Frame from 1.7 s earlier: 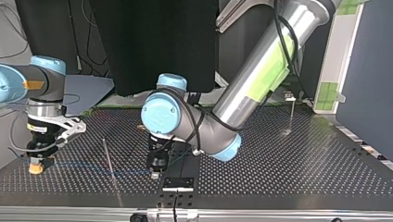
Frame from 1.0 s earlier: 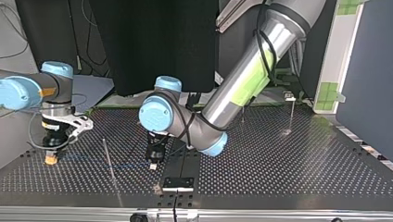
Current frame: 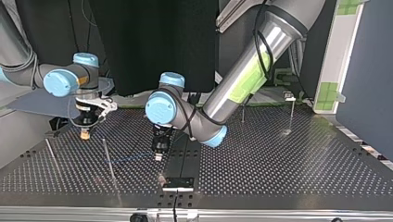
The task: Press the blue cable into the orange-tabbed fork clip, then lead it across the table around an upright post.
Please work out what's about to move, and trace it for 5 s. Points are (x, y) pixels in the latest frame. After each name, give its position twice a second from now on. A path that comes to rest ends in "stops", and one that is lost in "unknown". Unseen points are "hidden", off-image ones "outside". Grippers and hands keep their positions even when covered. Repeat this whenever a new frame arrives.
blue cable: (163, 151) (162, 150) (160, 149) (160, 149) (159, 149) (158, 147) (157, 146) (157, 144) (157, 142) (157, 138) (157, 135)
robot's left gripper: (159, 158) (158, 157) (159, 157) (160, 157) (162, 158) (162, 158) (162, 157) (162, 155) (155, 150) (147, 147) (132, 143)
robot's right gripper: (88, 133) (100, 123) (109, 113) (115, 105) (116, 97) (117, 88) stops

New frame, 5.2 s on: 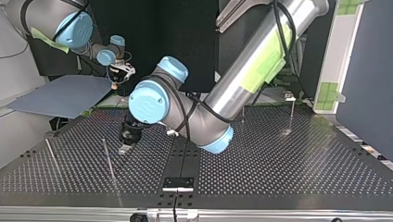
robot's left gripper: (123, 146) (116, 146) (132, 138) (121, 141) (116, 138) (122, 140) (124, 140) (126, 141) (128, 140) (129, 138) (142, 144)

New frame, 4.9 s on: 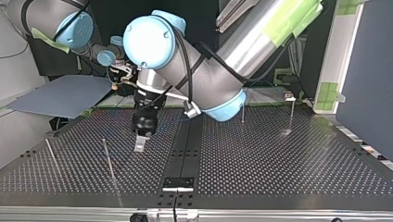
robot's left gripper: (140, 144) (146, 144) (156, 137) (174, 116) (181, 99) (189, 85) (200, 76) (209, 66) (218, 58) (223, 71) (224, 72)

